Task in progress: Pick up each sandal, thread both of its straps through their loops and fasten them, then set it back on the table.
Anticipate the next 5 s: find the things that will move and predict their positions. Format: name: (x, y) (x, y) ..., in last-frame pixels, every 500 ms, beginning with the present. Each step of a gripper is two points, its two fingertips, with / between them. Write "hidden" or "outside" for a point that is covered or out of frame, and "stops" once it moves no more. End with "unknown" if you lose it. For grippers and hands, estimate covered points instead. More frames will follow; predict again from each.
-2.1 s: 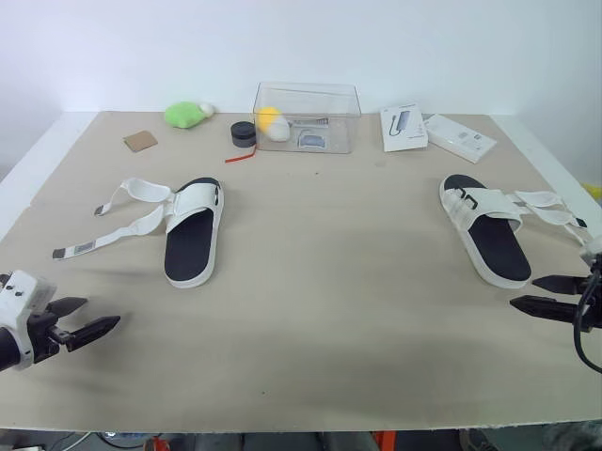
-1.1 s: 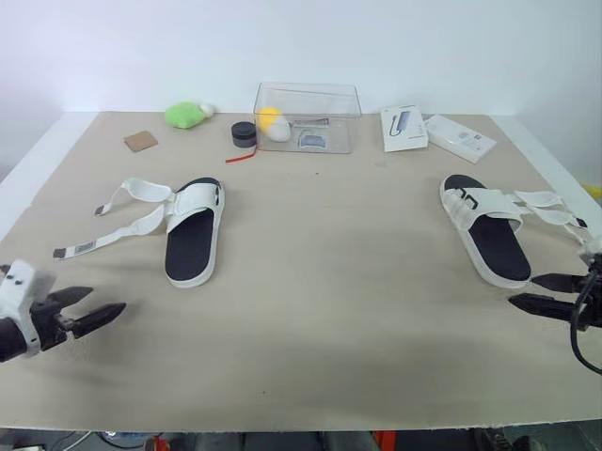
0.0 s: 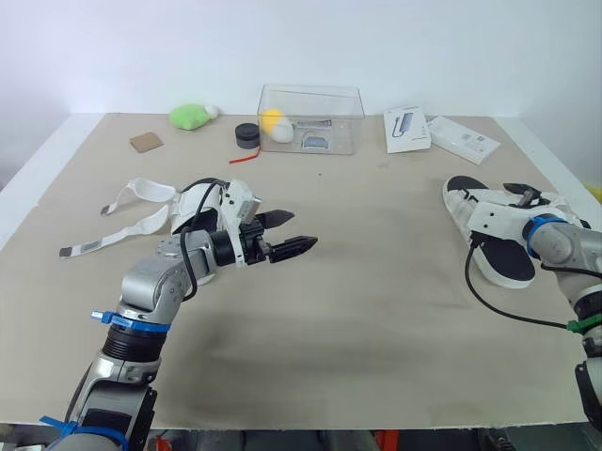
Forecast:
white and black sandal: (494, 226) (471, 228) (377, 250) (372, 264) (376, 271) (375, 270) (371, 269) (373, 269) (373, 269) (376, 271) (378, 274)
left gripper: (294, 215)/(318, 240) (283, 216)/(306, 239) (253, 210)/(275, 231) (242, 213)/(266, 234) (247, 212)/(271, 233) (288, 236)/(300, 253) (319, 265)/(319, 270) (321, 270)/(321, 274) stops
right gripper: (482, 209)/(503, 185) (465, 214)/(469, 207) (378, 243)/(377, 236) (378, 261)/(374, 256) (385, 276)/(380, 272) (407, 240)/(408, 215) (407, 205)/(415, 183) (392, 210)/(380, 188) (376, 206)/(370, 195) (354, 179)/(354, 175) (362, 231)/(358, 212)

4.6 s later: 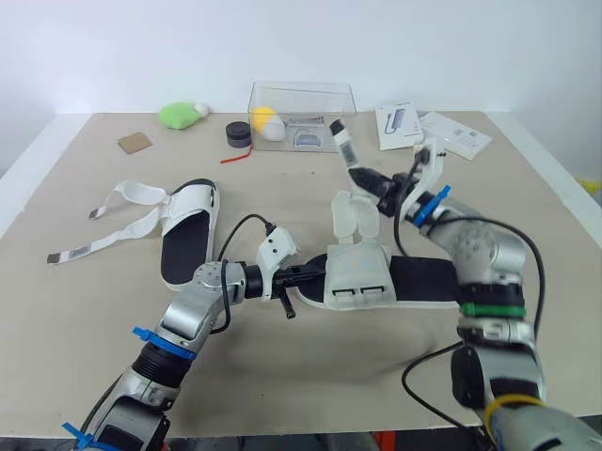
white and black sandal: (376, 272) (379, 275) (382, 279) (385, 280) (388, 280) (391, 278) (394, 276) (395, 277) (396, 278) (398, 282) (400, 285)
right gripper: (349, 173)/(350, 169) (365, 245)/(360, 223) (381, 317)/(370, 276) (388, 353)/(379, 310) (360, 362)/(366, 332) (348, 321)/(356, 308) (360, 265)/(363, 264) (371, 255)/(374, 254) (377, 267)/(381, 264) (381, 276)/(387, 267) (384, 286)/(394, 271)

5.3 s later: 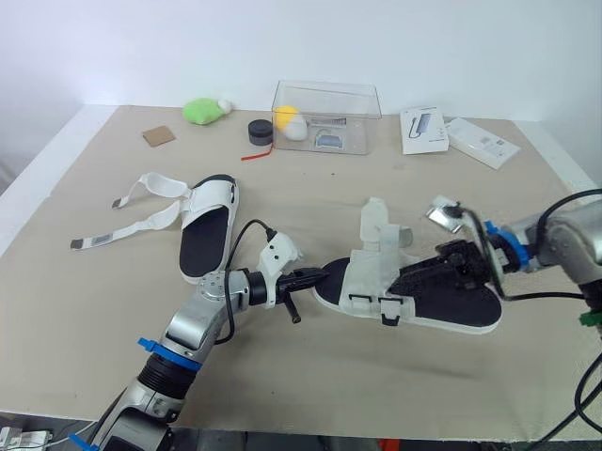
white and black sandal: (402, 287) (404, 284) (405, 281) (407, 278) (407, 280) (403, 273) (401, 272) (404, 274) (405, 273) stops
right gripper: (387, 291)/(398, 273) (385, 302)/(393, 290) (383, 313)/(389, 306) (381, 324)/(385, 322) (419, 356)/(421, 332) (439, 350)/(436, 301) (439, 362)/(429, 318) (432, 353)/(419, 318) (411, 330)/(403, 306) (388, 305)/(385, 294) (377, 268)/(378, 264)

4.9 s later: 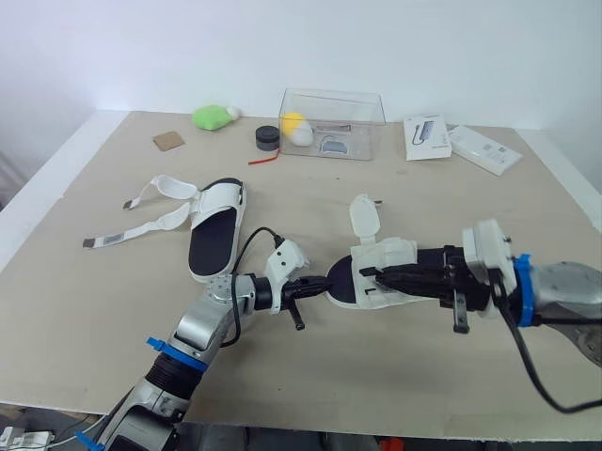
right gripper: (374, 278)/(375, 274) (386, 232)/(386, 229) (388, 211)/(388, 207) (391, 213)/(392, 209) (389, 217)/(390, 214) (389, 222)/(390, 219) (392, 222)/(392, 217) (392, 206)/(383, 192) (383, 199)/(364, 173) (375, 206)/(353, 179) (371, 200)/(346, 181)

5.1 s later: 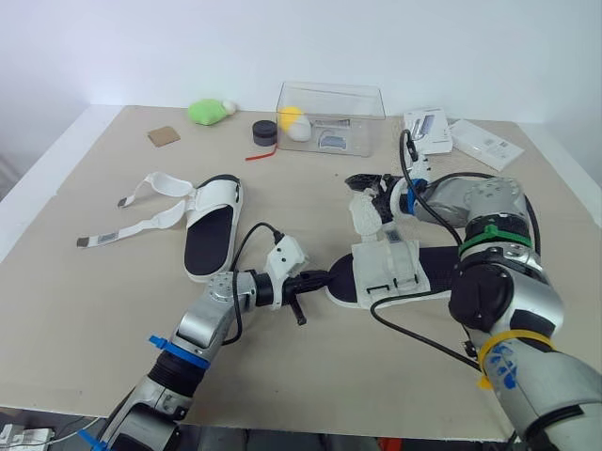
white and black sandal: (406, 268) (406, 267) (406, 271) (405, 281) (413, 285) (417, 283) (418, 279) (419, 274) (420, 270) (425, 267) (425, 267)
left gripper: (334, 274)/(334, 279) (334, 273)/(334, 278) (333, 273)/(333, 278) (331, 273)/(331, 277) (330, 276)/(330, 279) (334, 258)/(334, 262) (340, 259)/(340, 263) (345, 266)/(345, 270) (351, 273)/(351, 278) stops
right gripper: (370, 199)/(344, 181) (342, 194)/(340, 191) (342, 222)/(335, 210) (363, 276)/(336, 240) (386, 278)/(360, 245) (399, 266)/(382, 226) (390, 268)/(380, 237) (376, 274)/(372, 256) (363, 280)/(365, 275) (370, 241)/(373, 240) (378, 255)/(381, 253)

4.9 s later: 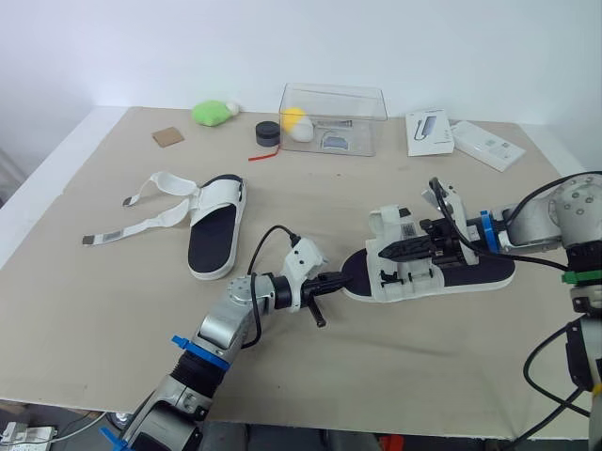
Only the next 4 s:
right gripper: (378, 255)/(381, 253) (378, 256)/(381, 254) (382, 261)/(385, 259) (384, 269)/(387, 267) (383, 280)/(386, 278) (387, 270)/(397, 261) (406, 323)/(412, 310) (388, 309)/(394, 303) (387, 300)/(388, 296)

